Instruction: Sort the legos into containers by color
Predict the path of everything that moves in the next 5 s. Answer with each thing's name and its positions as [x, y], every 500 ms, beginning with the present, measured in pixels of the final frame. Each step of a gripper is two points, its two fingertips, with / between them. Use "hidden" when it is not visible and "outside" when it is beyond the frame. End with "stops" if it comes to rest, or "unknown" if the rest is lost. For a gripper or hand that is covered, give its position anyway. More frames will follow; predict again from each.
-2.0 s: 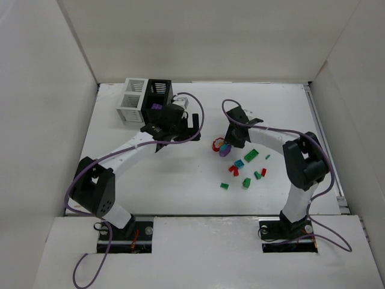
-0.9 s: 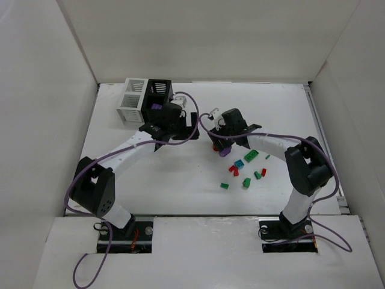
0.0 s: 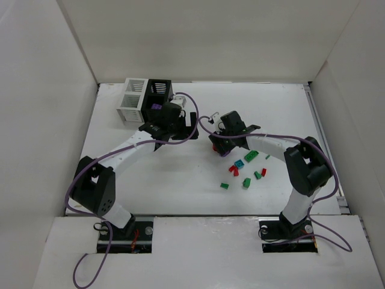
red flower lego: [218, 144] [218, 144] [218, 144] [218, 144] [218, 144] [218, 143] hidden hidden hidden [219, 118] [214, 116]
teal lego brick: hidden hidden hidden hidden hidden [223, 147] [224, 143] [229, 124] [222, 123] [217, 122] hidden
purple lego piece: [225, 151] [224, 151] [224, 152] [224, 151] [224, 151] [224, 151] [225, 147] [228, 128] [218, 126] [211, 125] hidden
robot's left gripper: [178, 133]/[198, 134] [178, 133]/[198, 133] [179, 133]/[199, 133] [180, 131]/[199, 131] [178, 131]/[198, 131] [177, 130]/[197, 130] [177, 131]/[197, 130] [183, 127]/[202, 129] [203, 127]/[222, 131] [206, 122]/[224, 125] [209, 122]/[218, 123]
robot's right gripper: [217, 151]/[227, 143] [218, 149]/[225, 144] [218, 145]/[223, 140] [217, 152]/[227, 144] [214, 149]/[225, 140] [212, 147]/[223, 138] [214, 145]/[224, 138] [224, 112]/[237, 114] [213, 112]/[224, 119] [209, 112]/[219, 119] [207, 111]/[217, 118]

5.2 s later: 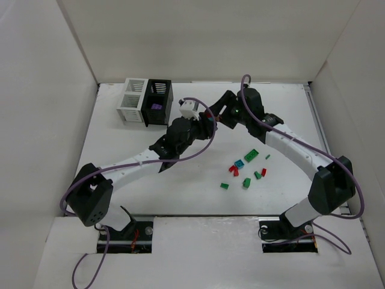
red flower lego: [212, 116] [210, 113] [209, 117] [213, 126] [215, 128] [215, 127] [216, 127] [216, 126] [216, 126] [214, 121] [209, 113]
teal lego brick: hidden [207, 119] [204, 121] [207, 129] [208, 130] [208, 130] [208, 129] [208, 129] [209, 129] [196, 123] [174, 114]
purple lego piece: hidden [205, 122] [200, 124] [202, 131] [203, 132] [203, 132] [204, 131] [204, 131] [204, 131] hidden hidden
robot's left gripper: [209, 122]/[215, 123] [206, 121]/[212, 122] [198, 117]/[202, 119] [206, 128]/[208, 132] [208, 128]/[210, 133] [208, 128]/[210, 132] [209, 128]/[210, 132] [208, 126]/[211, 132] [206, 126]/[208, 130] [200, 126]/[202, 130] [184, 117]/[187, 120]
robot's right gripper: [207, 110]/[217, 118] [204, 111]/[218, 119] [216, 105]/[229, 105] [222, 126]/[224, 113] [211, 137]/[210, 125] [209, 136]/[208, 128] [210, 135]/[209, 129] [210, 134]/[209, 129] [211, 134]/[210, 128] [218, 127]/[218, 122] [217, 121]/[218, 117]

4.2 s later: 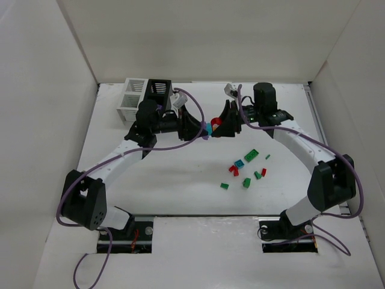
red flower lego: [217, 126] [212, 118] [207, 110] [203, 103] [200, 98] [180, 79] [156, 77] [154, 78] [170, 77] [185, 75] [190, 79]
teal lego brick: [209, 129] [187, 119] [165, 110] [147, 102] [145, 105] [138, 106] [127, 110] hidden hidden hidden hidden
purple lego piece: [205, 131] hidden hidden hidden hidden hidden hidden hidden hidden [158, 152] [159, 158]
robot's left gripper: [206, 127]/[208, 131] [196, 125]/[198, 129] [159, 110]/[165, 110] [142, 107]/[148, 104] [141, 108]/[147, 106] [134, 112]/[139, 108] [126, 118]/[131, 113] [118, 123]/[123, 118] [130, 122]/[135, 118] [153, 150]/[158, 147] [154, 159]/[163, 153]
robot's right gripper: [211, 134]/[210, 128] [223, 124]/[223, 119] [204, 110]/[206, 105] [198, 109]/[201, 105] [198, 107]/[202, 104] [171, 83]/[175, 79] [149, 77]/[154, 73] [136, 87]/[141, 83] [151, 101]/[155, 97] [182, 73]/[188, 69] [183, 81]/[188, 78]

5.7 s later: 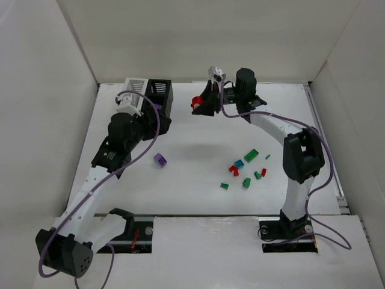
red flower lego: [197, 104] [191, 116] [190, 117] [190, 117] [191, 119] [193, 122] [191, 120] [178, 108] [142, 80] [137, 80] [136, 90]
robot's left gripper: [151, 125]/[171, 120] [179, 117]/[196, 126] [185, 113]/[195, 120] [188, 116]/[195, 122] [189, 119]/[195, 125] [191, 121]/[195, 126] [189, 118]/[193, 124] [176, 106]/[181, 109] [136, 80]/[142, 79] [132, 76]/[137, 74] [128, 81]/[140, 75]
robot's right gripper: [192, 112]/[191, 106] [186, 128]/[182, 122] [186, 130]/[182, 124] [187, 130]/[183, 124] [187, 132]/[184, 127] [190, 134]/[186, 128] [192, 135]/[182, 121] [203, 112]/[205, 100] [222, 94]/[235, 87] [230, 96]/[247, 89] [231, 100]/[248, 93]

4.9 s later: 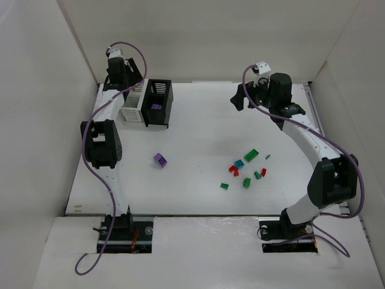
teal lego brick: hidden hidden hidden hidden hidden hidden hidden [197, 125] [201, 129] [205, 134] [206, 136]
purple lego piece: [160, 160] [160, 160] [160, 160] [160, 160] [160, 160] [160, 160] [159, 160] [186, 133] [196, 131] [200, 136] [201, 138]
robot's left gripper: [128, 80]/[139, 75] [133, 102]/[151, 92] [153, 151]/[167, 143] [153, 165]/[166, 157] [157, 162]/[165, 157] [155, 162]/[164, 157] [157, 160]/[162, 157] [184, 127]/[190, 129] [200, 135]/[202, 140] stops
robot's right gripper: [231, 99]/[248, 92] [231, 107]/[248, 99] [223, 118]/[241, 111] [227, 125]/[246, 119] [228, 126]/[248, 120] [228, 127]/[248, 121] [228, 127]/[247, 121] [223, 130]/[235, 118] [216, 142]/[215, 122] [207, 143]/[205, 128] [205, 142]/[203, 132]

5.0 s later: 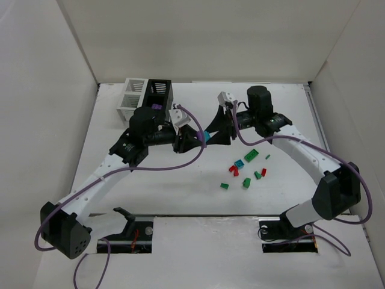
teal lego brick: [206, 136] [215, 128] [228, 118] [235, 115] [237, 112] [230, 115] [219, 122] [208, 128] hidden hidden [200, 134]
purple lego piece: [201, 138] [195, 135] [182, 122] hidden hidden hidden hidden hidden hidden hidden hidden
robot's left gripper: [201, 136]/[203, 142] [197, 131]/[200, 137] [167, 108]/[174, 109] [151, 100]/[156, 98] [150, 94]/[156, 92] [147, 101]/[162, 96] [163, 102]/[182, 104] [192, 121]/[205, 130] [198, 127]/[211, 134] [199, 131]/[211, 134] [186, 118]/[200, 123]
robot's right gripper: [205, 142]/[203, 132] [209, 137]/[208, 130] [226, 122]/[227, 116] [234, 117]/[236, 113] [234, 116]/[236, 112] [233, 116]/[236, 112] [220, 124]/[222, 119] [205, 136]/[205, 129] [202, 136]/[202, 129] [201, 132]/[203, 125] [200, 138]/[201, 131]

